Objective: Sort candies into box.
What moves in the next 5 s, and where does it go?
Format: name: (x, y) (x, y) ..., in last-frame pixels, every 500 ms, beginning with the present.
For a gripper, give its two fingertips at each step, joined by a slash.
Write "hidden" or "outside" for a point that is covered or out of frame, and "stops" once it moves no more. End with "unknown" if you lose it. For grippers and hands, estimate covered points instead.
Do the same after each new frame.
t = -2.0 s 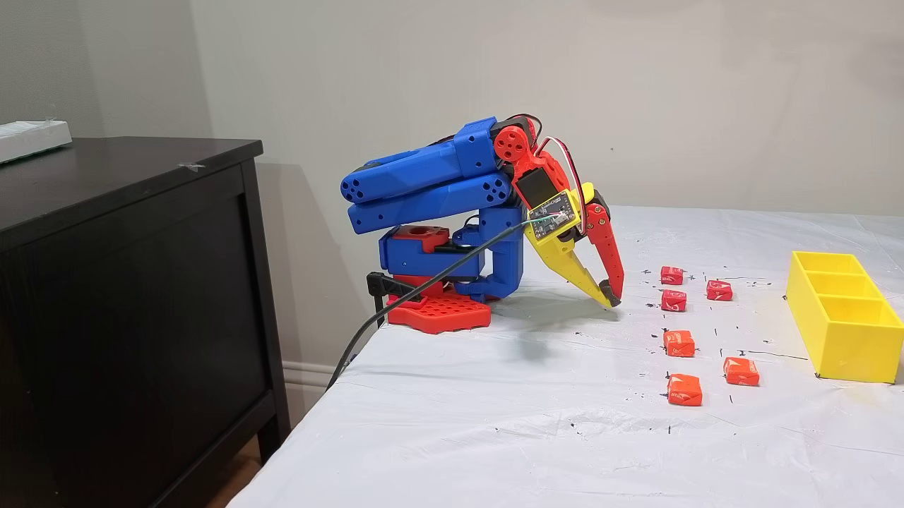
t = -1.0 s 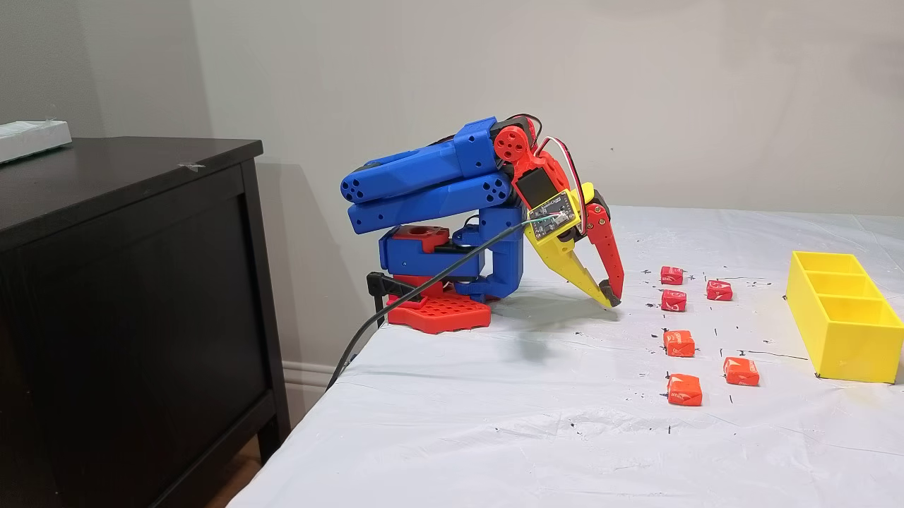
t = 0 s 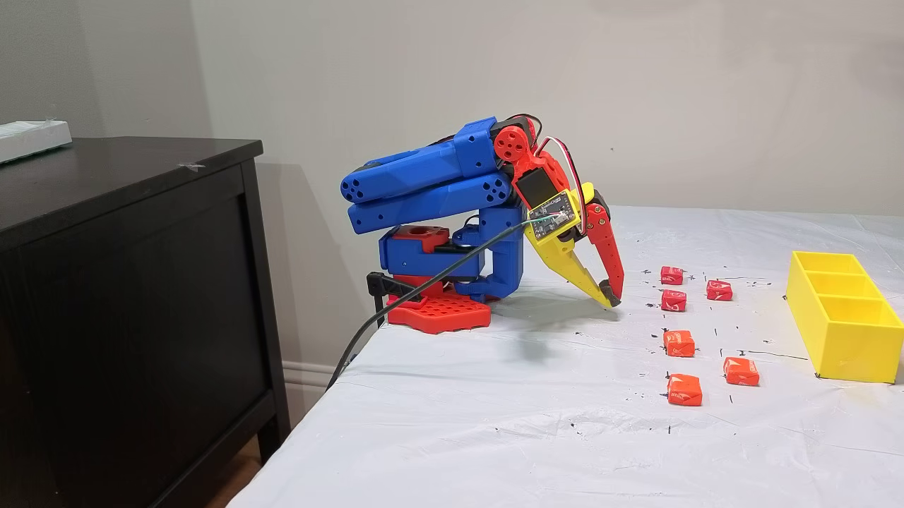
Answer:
yellow and red gripper: (610, 308)/(617, 303) (610, 308)/(617, 303) (610, 308)/(617, 303) (610, 308)/(617, 303) (610, 285)/(617, 281) (610, 247)/(617, 243) (621, 221)/(628, 218) (629, 227)/(637, 226) (637, 236)/(658, 235) (637, 252)/(688, 250) (644, 262)/(707, 255)

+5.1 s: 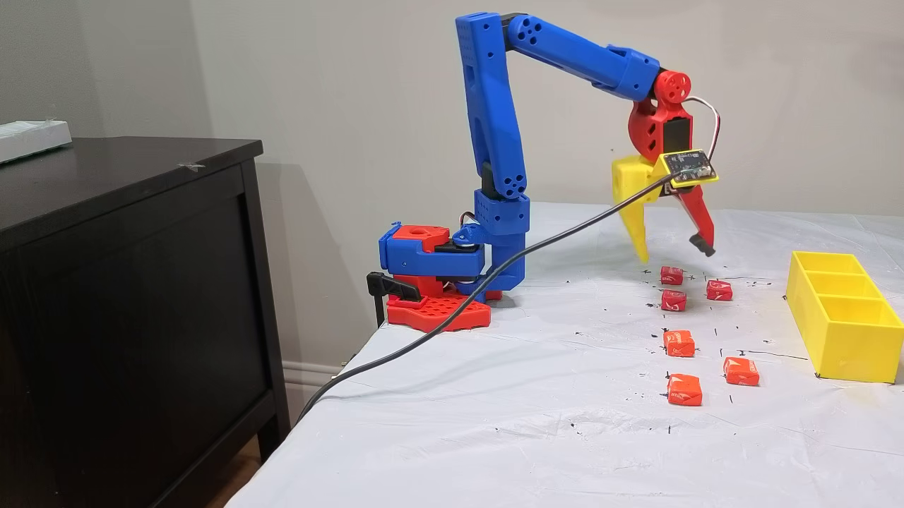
red wrapped candy: (672, 275) (672, 275) (672, 275) (673, 271) (703, 238) (770, 204) (806, 219) (828, 227) hidden hidden hidden
yellow and red gripper: (646, 264)/(710, 255) (651, 275)/(716, 268) (653, 279)/(703, 274) (659, 274)/(683, 270) (690, 245)/(715, 236) (759, 212)/(786, 198) (792, 225)/(822, 212) (814, 236)/(843, 222) (807, 245)/(841, 229) (799, 253)/(840, 237) (772, 254)/(806, 241)

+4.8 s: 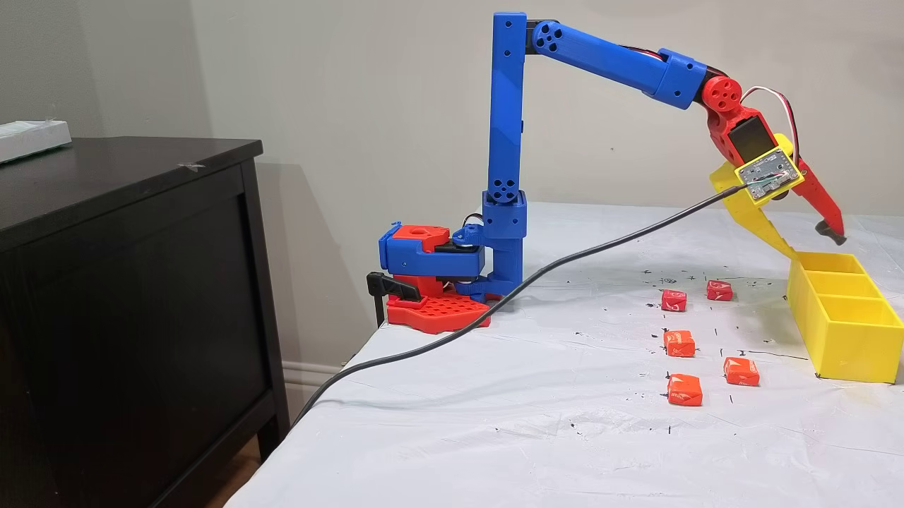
red wrapped candy: (719, 291) (719, 291) (719, 291) (719, 291) (719, 291) (717, 291) (724, 282) (792, 232) (843, 238) (836, 253) (838, 286)
yellow and red gripper: (795, 258)/(839, 241) (738, 247)/(756, 241) (705, 250)/(713, 248) (699, 270)/(749, 265) (698, 282)/(754, 281) (700, 289)/(740, 286) (710, 286)/(737, 282) (779, 241)/(808, 231) (827, 247)/(860, 235) (821, 263)/(853, 254) (818, 267)/(868, 257)

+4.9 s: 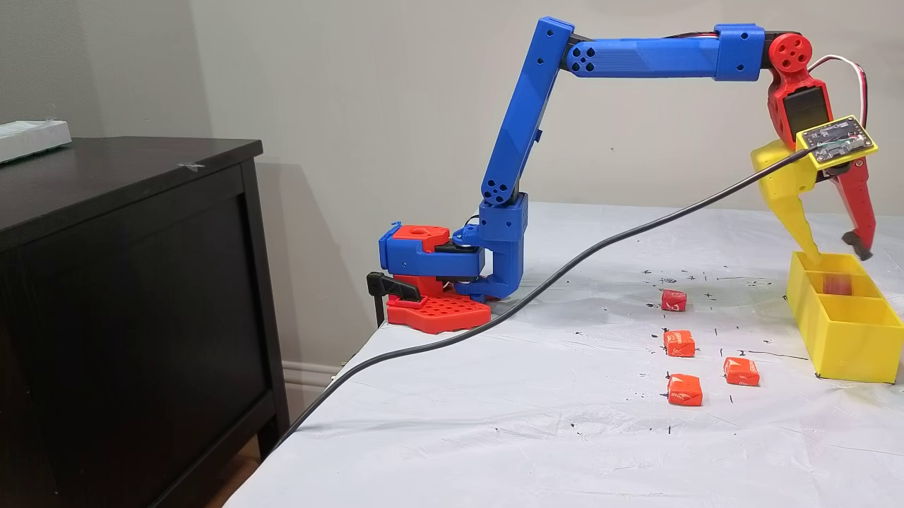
red wrapped candy: (674, 301) (674, 301) (674, 301) (674, 301) (674, 301) (674, 301) (674, 301) (674, 301) (734, 255) (788, 258) (836, 275)
yellow and red gripper: (819, 267)/(864, 258) (811, 267)/(884, 252) (750, 251)/(784, 245) (681, 255)/(710, 255) (662, 271)/(727, 265) (655, 290)/(727, 284) (653, 305)/(724, 301) (658, 308)/(693, 304) (721, 266)/(747, 258) (774, 270)/(804, 260) (821, 288)/(856, 277)

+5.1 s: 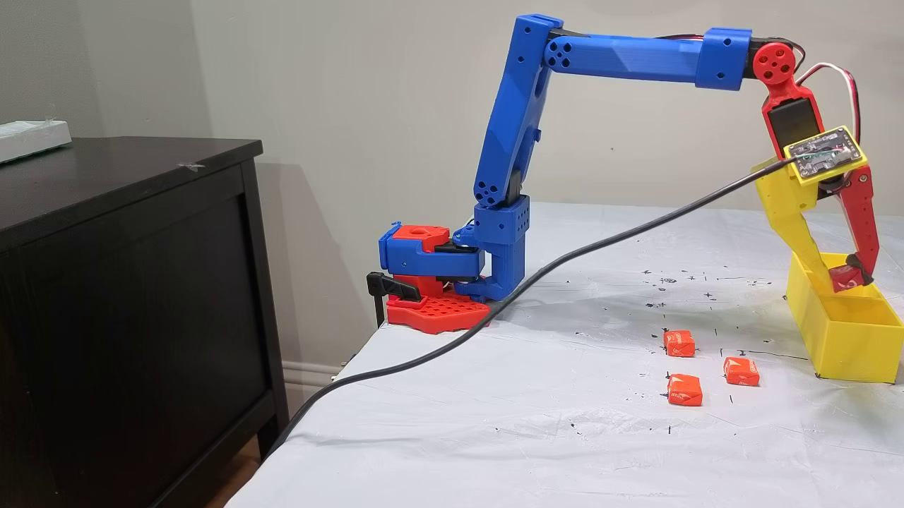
red wrapped candy: (846, 278) (853, 305) hidden hidden hidden hidden hidden hidden hidden hidden hidden
orange wrapped candy: (679, 343) (679, 343) (679, 343) (679, 343) (679, 343) (679, 343) (682, 343) (684, 343) (694, 332) (712, 313) (771, 245)
yellow and red gripper: (831, 292)/(866, 281) (832, 295)/(881, 282) (814, 285)/(886, 285) (732, 295)/(742, 294) (684, 315)/(733, 311) (662, 326)/(733, 318) (665, 339)/(740, 330) (665, 350)/(733, 346) (675, 342)/(726, 340) (696, 325)/(729, 320) (759, 259)/(791, 248)

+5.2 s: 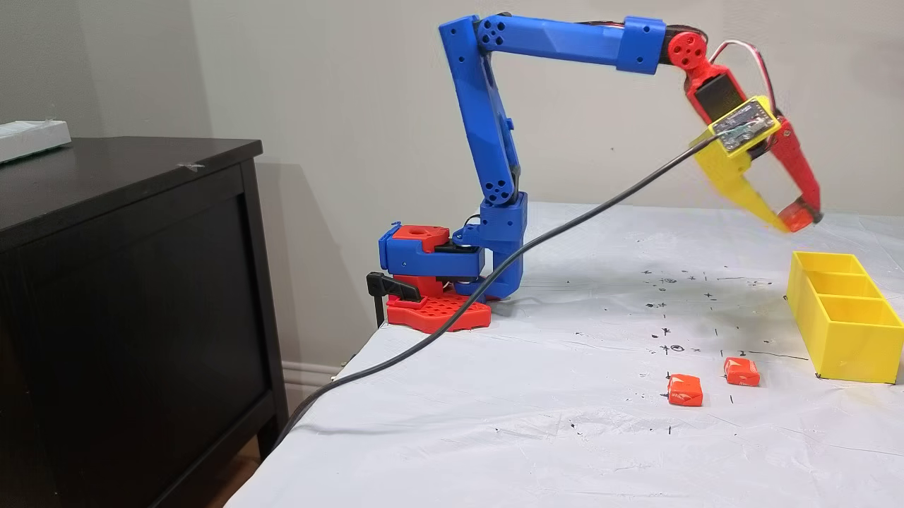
orange wrapped candy: (795, 217) (801, 227) (815, 230) hidden hidden hidden hidden hidden hidden hidden hidden
yellow and red gripper: (784, 233)/(816, 219) (790, 241)/(821, 230) (804, 244)/(835, 233) (795, 247)/(819, 238) (787, 250)/(804, 244) (757, 276)/(771, 272) (727, 302)/(739, 299) (719, 325)/(753, 323) (711, 347)/(767, 346) (703, 370)/(781, 370) (715, 377)/(783, 378)

